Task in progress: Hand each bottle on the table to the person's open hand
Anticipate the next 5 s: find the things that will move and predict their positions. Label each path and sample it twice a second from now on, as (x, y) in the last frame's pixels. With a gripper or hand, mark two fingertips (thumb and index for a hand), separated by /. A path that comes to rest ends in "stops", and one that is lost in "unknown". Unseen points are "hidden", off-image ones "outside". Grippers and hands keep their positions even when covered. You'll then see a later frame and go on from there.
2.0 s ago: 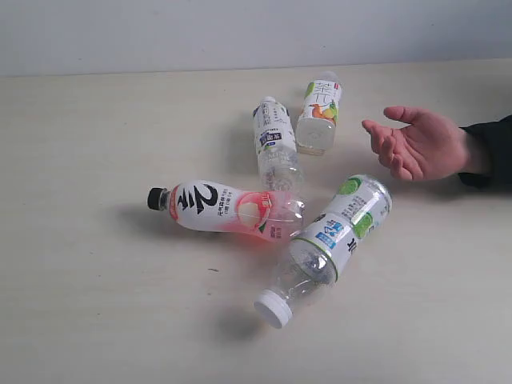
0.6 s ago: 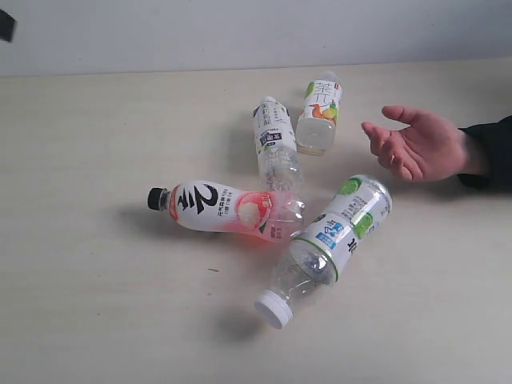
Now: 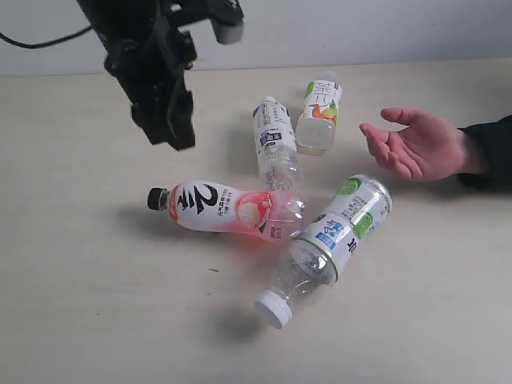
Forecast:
pink peach bottle with black cap: (229, 210) (229, 210) (228, 212) (228, 214) (228, 213) (211, 207) (195, 152) (365, 120) (421, 117) (412, 135) (410, 134)
person's hand: (382, 114)/(360, 126) (382, 121)/(346, 137) (383, 120)/(347, 135) (384, 118)/(349, 133) (384, 117)/(350, 131) (383, 117)/(350, 131) (383, 119)/(350, 132) (383, 119)/(350, 133) (383, 122)/(351, 135) (388, 128)/(356, 140) (389, 128)/(357, 141)
robot's left gripper: (185, 109)/(186, 147) (232, 161)/(214, 220) (232, 170)/(210, 226) (238, 186)/(218, 239) (244, 191)/(229, 234) (236, 202)/(224, 236) (199, 139)/(198, 179) (358, 112)/(413, 131) (428, 120)/(474, 98) (416, 149)/(457, 128) (412, 148)/(452, 126)

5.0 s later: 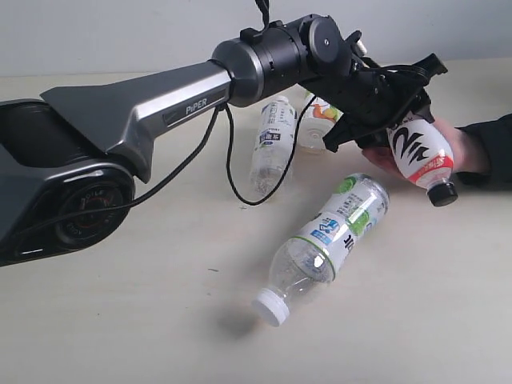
person's hand: (389, 128)/(357, 141) (389, 128)/(357, 141) (387, 128)/(353, 142) (387, 128)/(352, 142) (386, 121)/(354, 132) (384, 120)/(354, 127) (383, 122)/(354, 129) outside outside outside (422, 105)/(395, 125)
robot's left gripper: (412, 148)/(452, 126) (410, 149)/(455, 124) (401, 155)/(467, 118) (400, 156)/(469, 121) (395, 129)/(473, 94) (320, 69)/(399, 54) (270, 19)/(318, 31) (293, 34)/(294, 35) (296, 36)/(297, 36) (289, 65)/(290, 65) (255, 60)/(256, 60)

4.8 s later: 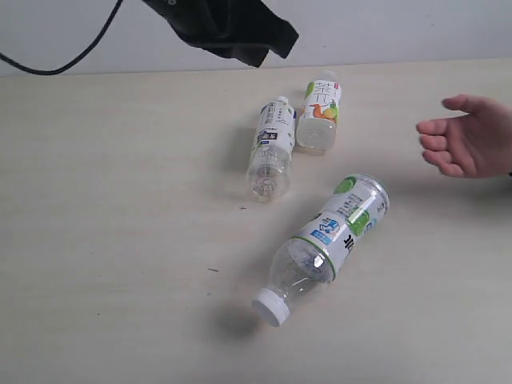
large lime-label bottle: (326, 243) (326, 243) (326, 243) (326, 243) (326, 243) (327, 243) (328, 243) (325, 242) (326, 229) (365, 165) (405, 103)
person's hand: (443, 102)/(417, 126) (390, 109)/(363, 122) (358, 113)/(328, 119) (358, 112)/(326, 118) (359, 112)/(327, 118) stops
robot's left gripper: (264, 60)/(265, 60) (267, 95)/(268, 95) (313, 98)/(317, 102) (306, 74)/(341, 101) (339, 163)/(386, 210) (335, 189)/(384, 238) (327, 210)/(375, 258) (322, 217)/(366, 262) (317, 234)/(350, 269) (354, 151)/(401, 180) (409, 88)/(469, 103)

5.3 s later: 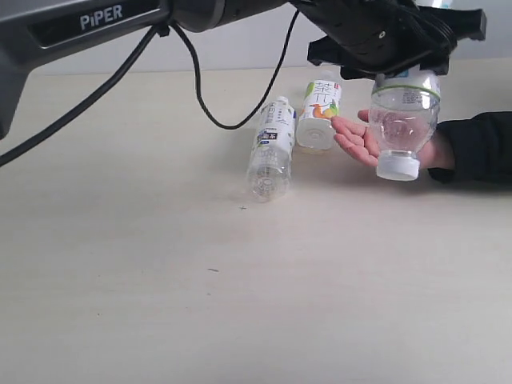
large lime-label bottle: (410, 86) (389, 84) (377, 116) (373, 121) (377, 124) (381, 125) (386, 125) (401, 121) (417, 118) hidden hidden
person's hand: (358, 114)/(331, 119) (358, 112)/(330, 117) (360, 116)/(329, 125) (360, 120)/(325, 134) (362, 122)/(325, 139) (363, 122)/(322, 142) (365, 122)/(317, 146) (381, 113)/(342, 129) (397, 104)/(368, 112) outside outside
robot's left gripper: (406, 74)/(466, 68) (392, 99)/(439, 74) (381, 134)/(420, 111) (376, 139)/(420, 114) (380, 145)/(426, 121) (372, 156)/(440, 123) (375, 151)/(447, 124) (370, 122)/(450, 101) (377, 88)/(430, 84) (397, 88)/(398, 89) (256, 2)/(256, 3)

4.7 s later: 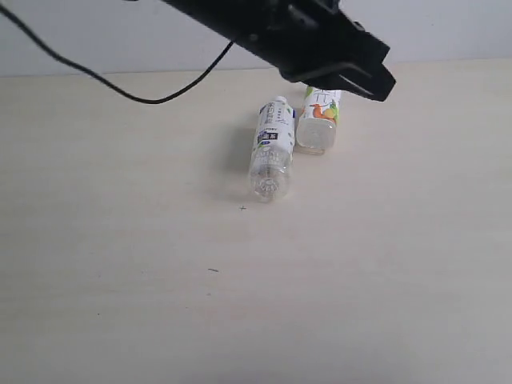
person's hand: outside outside outside outside (479, 106)/(453, 128) (380, 82)/(342, 93) (364, 96)/(327, 108) (363, 101)/(326, 114) (367, 103)/(330, 118) (370, 104)/(333, 119) (371, 106)/(334, 118)
robot's left gripper: (396, 104)/(396, 104) outside outside (219, 13)/(219, 13) outside outside outside (281, 31)/(281, 32) (246, 97)/(273, 107) (263, 121)/(312, 135) (262, 148)/(308, 162)

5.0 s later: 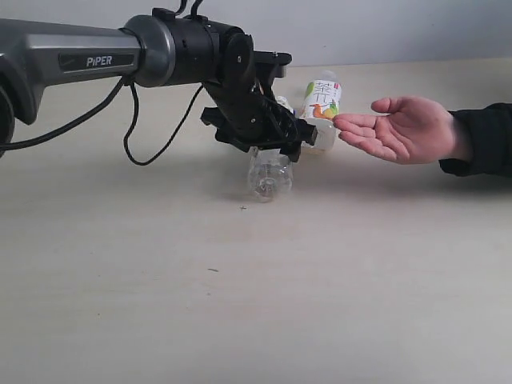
clear bottle with white and blue label: (273, 147) (256, 141) (239, 134) (243, 110) (319, 109) (363, 101) (378, 110) (386, 123) (392, 135) (392, 141) (447, 143)
tea bottle with orange and green fruit label: (320, 112) (342, 108) (365, 104) (361, 99) (361, 99) hidden hidden hidden (361, 99) stops
person's hand: (371, 106)/(334, 118) (370, 114)/(334, 128) (369, 122)/(333, 138) (367, 121)/(330, 137) (366, 122)/(329, 138) (365, 121)/(325, 137) (366, 123)/(328, 140) (368, 126)/(333, 145) (370, 129)/(336, 149) (370, 132)/(336, 152) (426, 115)/(397, 126)
robot's left gripper: (262, 148)/(308, 162) (261, 158)/(305, 172) (233, 152)/(270, 159) (235, 125)/(274, 133) (306, 127)/(353, 138) (351, 131)/(406, 130) (398, 147)/(453, 129) (400, 170)/(449, 149) (394, 168)/(462, 140) (386, 175)/(456, 152) (362, 144)/(438, 137)

